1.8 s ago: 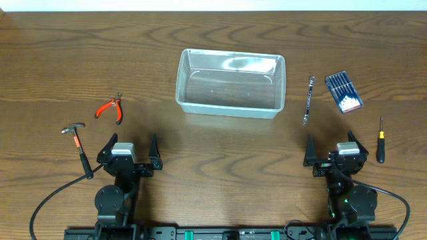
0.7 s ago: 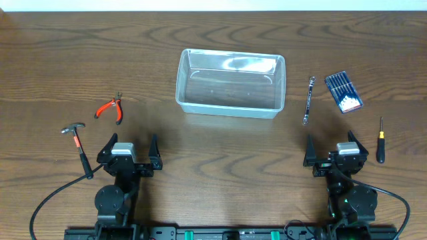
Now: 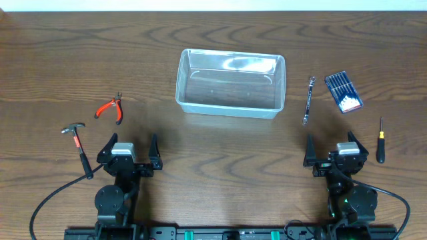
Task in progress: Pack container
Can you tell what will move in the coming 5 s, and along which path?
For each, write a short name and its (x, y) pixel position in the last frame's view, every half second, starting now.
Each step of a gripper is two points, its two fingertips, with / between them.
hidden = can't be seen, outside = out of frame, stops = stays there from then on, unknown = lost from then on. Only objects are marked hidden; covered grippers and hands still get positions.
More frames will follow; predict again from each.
robot's left gripper: (119, 134)/(154, 136) (119, 134)/(154, 136) (119, 134)/(154, 136) (119, 134)/(154, 136) (119, 134)/(154, 136) (119, 134)/(154, 136) (113, 134)/(150, 136) (111, 136)/(147, 135) (102, 130)/(143, 130) (107, 104)/(146, 102) (101, 114)/(138, 104)
robot's right gripper: (309, 135)/(347, 132) (309, 135)/(347, 132) (309, 135)/(347, 132) (309, 135)/(347, 132) (309, 135)/(347, 132) (309, 135)/(347, 132) (301, 137)/(332, 135) (301, 120)/(335, 118) (310, 124)/(347, 126) (341, 95)/(379, 102) (346, 83)/(380, 85)

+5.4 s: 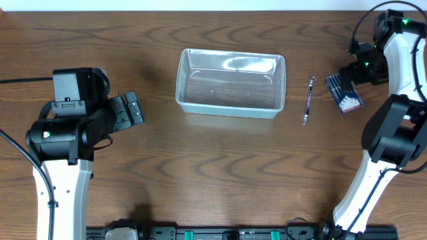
blue precision screwdriver pack: (344, 92) (344, 92) (344, 92) (344, 92) (344, 92) (341, 92) (340, 91) (337, 78) (273, 77) (224, 80) (228, 95)
robot's right gripper: (343, 90)/(373, 83) (335, 95)/(361, 87) (332, 96)/(358, 89) (331, 96)/(357, 89) (331, 97)/(352, 91) (332, 96)/(350, 92) (331, 95)/(349, 92) (329, 70)/(350, 66) (242, 55)/(254, 33) (223, 93)/(227, 75) (226, 103)/(230, 86)

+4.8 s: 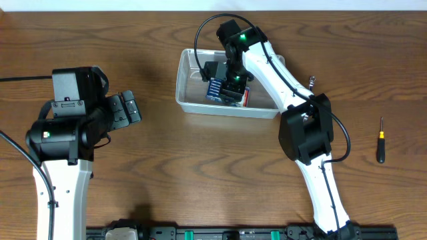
robot's right gripper: (226, 103)/(229, 86) (226, 107)/(232, 82) (228, 57)/(249, 30) (331, 42)/(368, 55) (307, 78)/(336, 92) (297, 93)/(325, 106) (296, 100)/(323, 113) (298, 101)/(326, 113) (299, 103)/(325, 115) (304, 106)/(319, 113) (308, 108)/(315, 111)

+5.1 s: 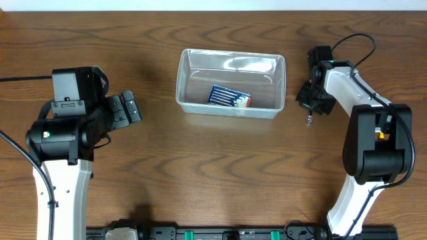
silver wrench: (311, 101) (314, 101) (317, 87) hidden (234, 82) (235, 91) (235, 98) stops
robot's right gripper: (309, 109)/(313, 110) (311, 109)/(312, 110) (313, 108)/(314, 108) (304, 51)/(306, 51) (247, 69)/(247, 68) (244, 101)/(244, 100) (244, 83)/(255, 62) (333, 46)/(375, 46) (370, 91)/(411, 105) (374, 132)/(410, 145) (363, 143)/(395, 149)

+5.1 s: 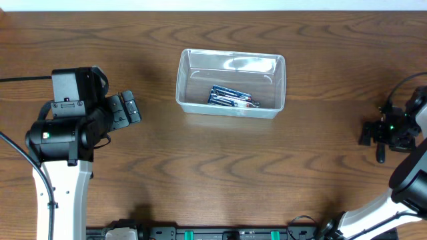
black and yellow screwdriver: (381, 141) (381, 141) (381, 141) (381, 141) (375, 139) (373, 138) (362, 96) (287, 57) (239, 71) (237, 79) (237, 74)
robot's right gripper: (361, 144)/(393, 150) (364, 144)/(392, 149) (363, 145)/(390, 149) (367, 144)/(385, 147) (371, 144)/(381, 146) (373, 143)/(376, 144) (357, 116)/(360, 117) (273, 42)/(276, 38) (242, 83)/(242, 80) (241, 94)/(246, 76) (249, 45)/(268, 14)

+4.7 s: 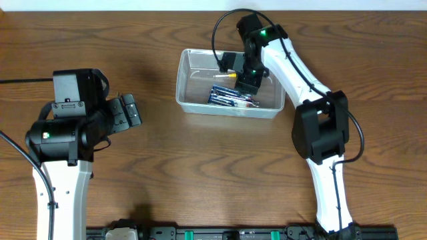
red-handled pliers: (111, 109) (111, 109) (111, 109) (111, 109) (111, 109) (111, 109) (112, 108) (116, 106) (119, 105) (120, 98) (120, 91)
robot's left gripper: (96, 117)/(134, 107) (83, 100)/(124, 96) (104, 103)/(136, 104) (104, 105)/(134, 104) (108, 104)/(136, 100) (117, 104)/(145, 99) (118, 107)/(146, 101) (124, 105)/(139, 102) (128, 104)/(135, 103) (131, 103)/(132, 103) (132, 100)/(132, 100)
robot's right gripper: (242, 92)/(247, 73) (314, 5)/outside (354, 26)/(396, 22) (353, 30)/(395, 27) (356, 30)/(398, 27) (359, 28)/(402, 25) (358, 29)/(401, 26) (358, 29)/(401, 26) (358, 29)/(401, 26) (359, 29)/(403, 26) (361, 28)/(405, 25)

